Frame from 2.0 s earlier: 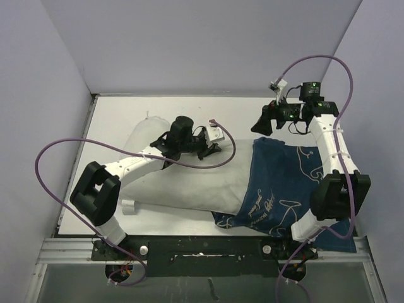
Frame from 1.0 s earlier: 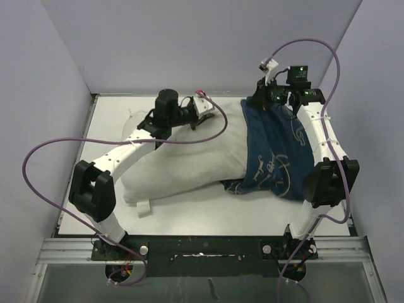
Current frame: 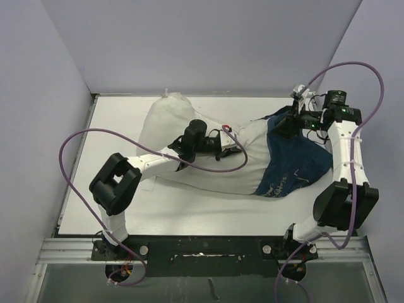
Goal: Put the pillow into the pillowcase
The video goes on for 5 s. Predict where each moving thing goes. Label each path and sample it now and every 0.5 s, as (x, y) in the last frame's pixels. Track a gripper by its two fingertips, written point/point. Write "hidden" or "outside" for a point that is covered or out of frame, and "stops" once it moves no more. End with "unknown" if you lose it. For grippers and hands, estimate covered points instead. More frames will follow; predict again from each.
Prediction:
navy blue pillowcase: (292, 157) (292, 161) (290, 162) (285, 151) (279, 141) (276, 135) (280, 142) (272, 133) (261, 117) (249, 101) (250, 98)
robot's left gripper: (241, 150)/(241, 151) (241, 153)/(241, 153) (241, 152)/(241, 153) (238, 141)/(238, 142) (226, 125)/(232, 136) (211, 70)/(223, 81) (216, 118)/(220, 123) (226, 118)/(226, 118) (243, 106)/(244, 107) (247, 126)/(247, 127) (246, 126)/(247, 126)
robot's right gripper: (270, 131)/(274, 124) (267, 131)/(281, 117) (279, 126)/(280, 125) (251, 104)/(251, 103) (236, 108)/(237, 108) (245, 113)/(245, 113) (246, 113)/(246, 112) (236, 97)/(237, 96) (237, 78)/(237, 77) (257, 113)/(265, 102) (269, 112)/(282, 98)

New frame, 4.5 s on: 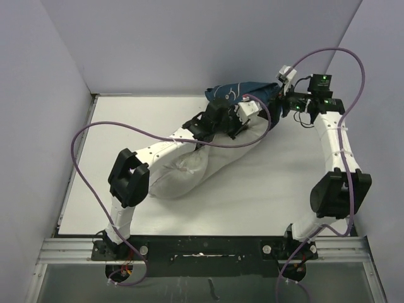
white pillow: (208, 150) (208, 148) (208, 146) (207, 143) (208, 143) (206, 136) (194, 139) (194, 133) (197, 132) stops
navy blue pillowcase: (249, 100) (250, 98) (250, 96) (256, 93) (258, 92) (258, 83) (244, 95) (250, 104) (254, 108) (256, 109) (263, 110)
robot's left gripper: (246, 126)/(247, 127) (246, 126)/(247, 126) (245, 125)/(245, 125) (236, 109)/(237, 110) (239, 110)/(240, 110) (236, 105)/(236, 106) (225, 98)/(226, 98) (227, 116)/(228, 116) (228, 124)/(229, 124) (229, 126)/(229, 126) (228, 123)/(228, 123)
robot's right gripper: (257, 113)/(266, 100) (269, 112)/(281, 99) (265, 99)/(267, 97) (258, 92)/(260, 90) (257, 98)/(267, 83) (246, 79)/(247, 78) (228, 111)/(229, 110) (256, 121)/(258, 109) (243, 93)/(255, 75) (256, 96)/(264, 85) (301, 88)/(302, 88)

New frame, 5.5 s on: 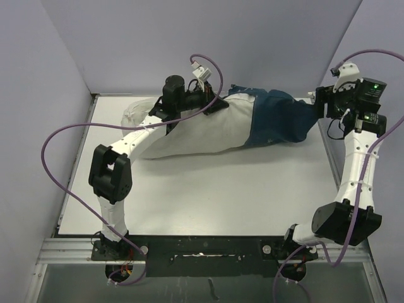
white pillow: (202, 126) (207, 127) (210, 128) (210, 130) (205, 127) (203, 124) (214, 134) (219, 139) (215, 137) (213, 136) (217, 137)
navy blue pillowcase: (278, 117) (283, 124) (290, 120) (286, 121) (278, 116) (274, 103) (285, 123) (291, 137) (286, 142) (283, 144) (280, 135)
robot's left gripper: (228, 103)/(229, 104) (235, 109)/(235, 109) (240, 103)/(240, 103) (241, 101)/(242, 102) (239, 99)/(240, 99) (228, 63)/(228, 63) (255, 145)/(255, 145) (247, 156)/(252, 163) (219, 120)/(226, 123) (161, 103)/(177, 98) (185, 121)/(189, 119)
robot's right gripper: (315, 106)/(335, 101) (268, 110)/(280, 93) (259, 125)/(271, 117) (256, 106)/(257, 105) (235, 99)/(235, 98) (225, 66)/(226, 65) (253, 162)/(253, 161) (271, 179)/(274, 161) (263, 129)/(277, 117) (254, 104)/(272, 108) (242, 97)/(243, 97)

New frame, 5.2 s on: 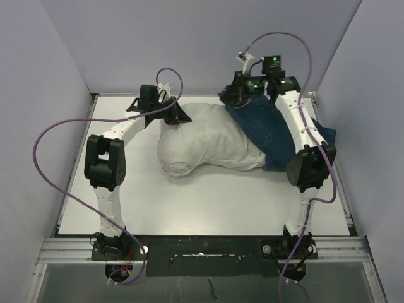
white pillow: (218, 138) (213, 155) (214, 155) (215, 155) (214, 145) (213, 132) (217, 126) (221, 126) (221, 139) (221, 136) (221, 129)
navy blue pillowcase: (278, 131) (265, 172) (263, 168) (260, 165) (255, 149) (250, 135) (252, 119) (255, 106) (258, 124) (259, 120) (260, 115)
robot's left gripper: (191, 121)/(192, 121) (196, 133)/(197, 132) (176, 121)/(186, 116) (192, 122)/(201, 119) (200, 125)/(200, 125) (199, 103)/(199, 102) (211, 114)/(211, 114) (200, 116)/(200, 115) (178, 125)/(188, 122) (225, 138)/(229, 162) (228, 137)/(228, 147)
robot's right gripper: (220, 99)/(221, 99) (210, 146)/(212, 144) (247, 135)/(254, 116) (245, 140)/(252, 130) (233, 124)/(234, 123) (204, 115)/(205, 114) (223, 99)/(224, 98) (206, 118)/(208, 117) (249, 111)/(256, 92) (268, 144)/(272, 123) (274, 149)/(278, 127)

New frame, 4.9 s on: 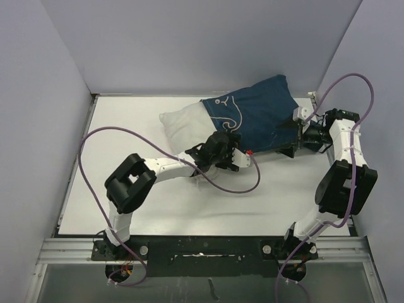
white pillow: (221, 133) (221, 120) (206, 117) (202, 121) (192, 133) (190, 136) (190, 137) (184, 142) (177, 139) (177, 140) (177, 143)
navy blue pillowcase: (259, 117) (260, 111) (262, 99) (254, 75) (214, 73) (205, 74) (205, 75) (205, 86) (228, 115) (231, 118) (231, 119)
robot's left gripper: (230, 135)/(229, 156) (222, 126)/(223, 127) (200, 95)/(201, 95) (189, 90)/(189, 89) (165, 127)/(165, 126) (164, 129)/(164, 128) (164, 129)/(164, 128) (166, 125)/(166, 125) (157, 96)/(169, 94) (199, 106)/(210, 116) (201, 116)/(208, 127)
robot's right gripper: (272, 148)/(276, 126) (275, 150)/(279, 127) (279, 146)/(285, 124) (260, 128)/(271, 111) (236, 105)/(247, 93) (220, 93)/(228, 81) (223, 93)/(223, 92) (218, 92)/(218, 91) (232, 111)/(235, 104) (249, 106)/(260, 88) (249, 120)/(257, 108)

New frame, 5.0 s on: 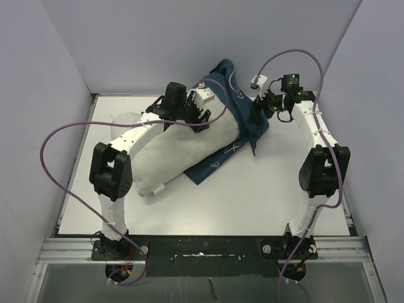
navy blue pillowcase: (231, 119) (231, 119) (231, 119) (236, 119) (243, 119) (238, 121) (232, 122) (234, 125) (238, 125) stops
robot's left gripper: (201, 115)/(209, 126) (203, 127)/(204, 128) (203, 129)/(203, 129) (201, 129)/(202, 130) (204, 132)/(204, 132) (206, 131)/(206, 132) (203, 126)/(204, 127) (201, 117)/(202, 117) (201, 115)/(206, 116) (210, 120)/(218, 138) (213, 135)/(218, 152)
robot's right gripper: (248, 120)/(257, 107) (267, 103)/(268, 102) (245, 122)/(256, 112) (263, 110)/(264, 110) (254, 104)/(269, 87) (223, 117)/(231, 106) (215, 113)/(215, 112) (217, 130)/(218, 129) (228, 133)/(235, 119) (237, 160)/(248, 148) (235, 146)/(241, 142)

